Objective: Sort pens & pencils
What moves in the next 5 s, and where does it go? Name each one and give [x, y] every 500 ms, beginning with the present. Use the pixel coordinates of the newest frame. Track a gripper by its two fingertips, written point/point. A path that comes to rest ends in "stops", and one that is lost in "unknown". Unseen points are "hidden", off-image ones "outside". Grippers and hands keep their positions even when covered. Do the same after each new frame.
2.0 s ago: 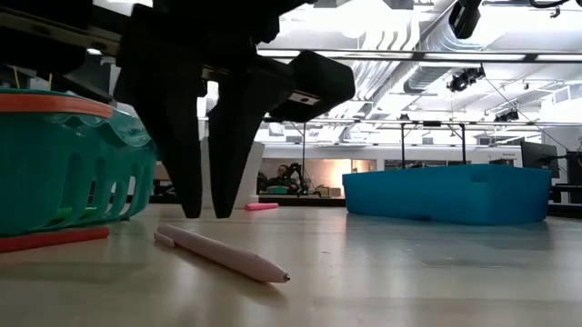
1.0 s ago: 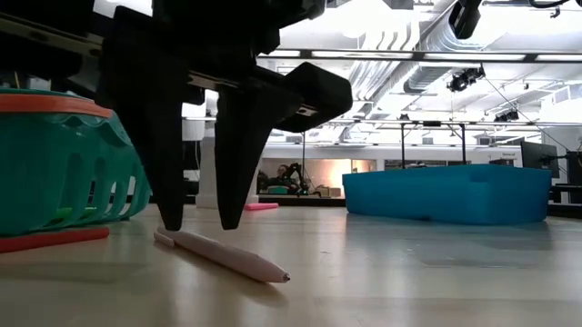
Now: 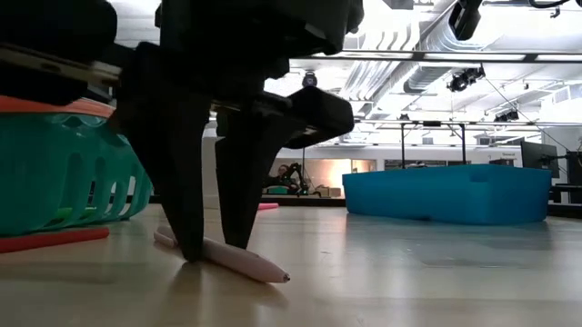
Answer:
pale pink pen: [222, 253] [222, 253] [224, 253] [228, 252] [224, 217] [226, 173] [244, 122] [262, 71] [261, 28] [234, 27] [164, 43]
robot's left gripper: [229, 208]/[194, 208] [232, 210]/[197, 210] [226, 210]/[201, 210] [219, 209]/[206, 210] [221, 174]/[212, 174] [225, 136]/[216, 135] [257, 66]/[248, 65] [286, 17]/[279, 15] outside outside [171, 15]/[163, 12]

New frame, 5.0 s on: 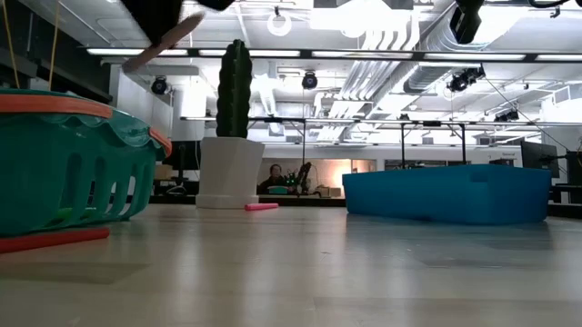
pale pink pen: [164, 43] [95, 69] hidden [77, 211] stops
robot's left gripper: [171, 15]/[163, 12] [90, 45]/[82, 43] [44, 75]/[34, 72] [58, 74]/[25, 68] outside outside [19, 6]/outside outside outside outside outside

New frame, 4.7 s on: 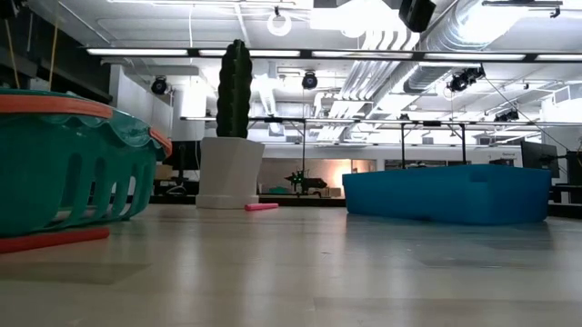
teal basket with orange handles: [69, 160] [69, 160] [69, 160] [75, 164] [84, 172] [98, 175] stops
robot's left gripper: outside outside outside outside outside [61, 115]/[54, 111] outside outside outside outside outside

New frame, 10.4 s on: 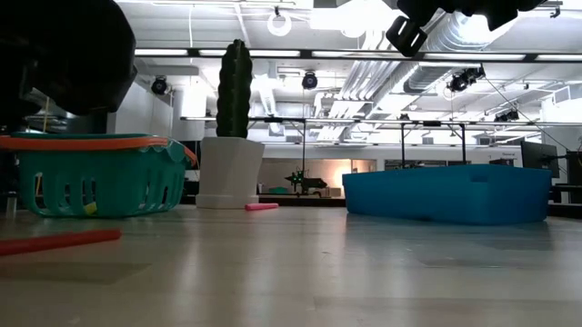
red pencil: [47, 243] [47, 243] [47, 243] [49, 214] [52, 167] [68, 134] [88, 105] [107, 77] [153, 77] [206, 85] [247, 70]
robot's left gripper: outside outside outside outside outside outside [71, 4]/[74, 3] [104, 41]/[106, 41] [134, 74]/[136, 74] [204, 80]/[206, 79] [253, 61]/[255, 60]
robot's right gripper: outside outside outside outside outside outside outside outside outside outside/[367, 7] outside

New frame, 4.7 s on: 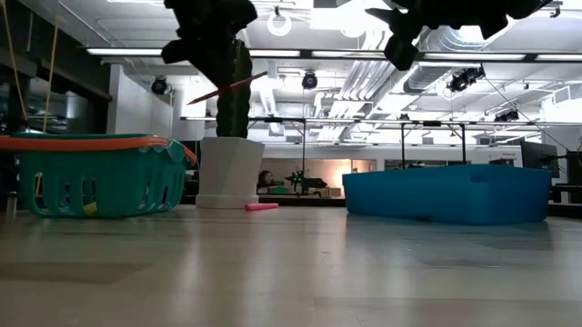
red pencil: [227, 88] [260, 59] [292, 29] [319, 9] [333, 5] [336, 3] [336, 2] [339, 2] [343, 1] stops
robot's left gripper: [225, 74]/[226, 74] [277, 43]/[279, 42] [301, 16]/[302, 14] outside outside outside outside outside outside outside outside
robot's right gripper: outside/[365, 11] outside outside/[351, 11] outside/[347, 4] outside outside outside outside outside outside outside

